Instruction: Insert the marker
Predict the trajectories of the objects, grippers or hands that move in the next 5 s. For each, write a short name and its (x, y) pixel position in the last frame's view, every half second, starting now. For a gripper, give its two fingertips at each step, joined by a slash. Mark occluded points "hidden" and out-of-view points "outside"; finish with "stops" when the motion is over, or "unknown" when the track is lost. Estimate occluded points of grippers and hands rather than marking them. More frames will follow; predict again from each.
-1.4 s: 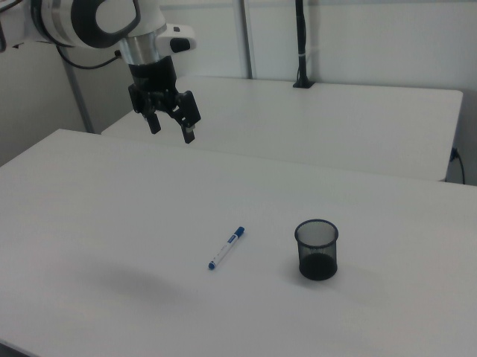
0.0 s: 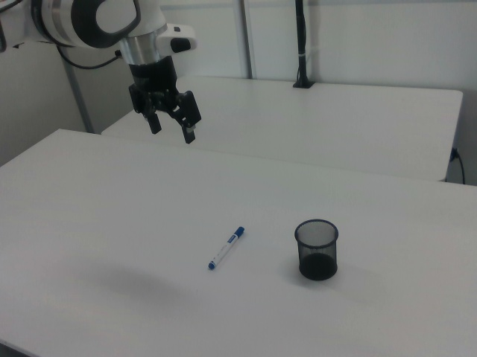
blue and white marker: (227, 248) (227, 248) (227, 248) (227, 248) (226, 247) (237, 237) (272, 208) (303, 185) (313, 210) (323, 235) (320, 243)
gripper: (191, 141)/(160, 133) (208, 151)/(173, 146) (243, 187)/(208, 183) (254, 226)/(224, 218) (252, 241)/(234, 234) (244, 232)/(240, 230) (269, 174)/(264, 171) (319, 166)/(313, 164) (344, 185)/(338, 183) (336, 215)/(330, 214) (343, 204)/(320, 196)

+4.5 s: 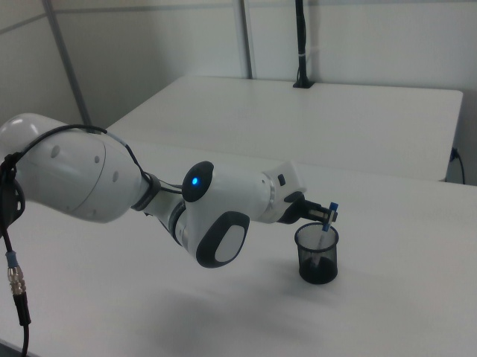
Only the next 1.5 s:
blue and white marker: (323, 237) (320, 243) stops
gripper: (335, 216)/(329, 215) (344, 201)/(319, 192) (321, 155)/(290, 143) (253, 152)/(226, 138)

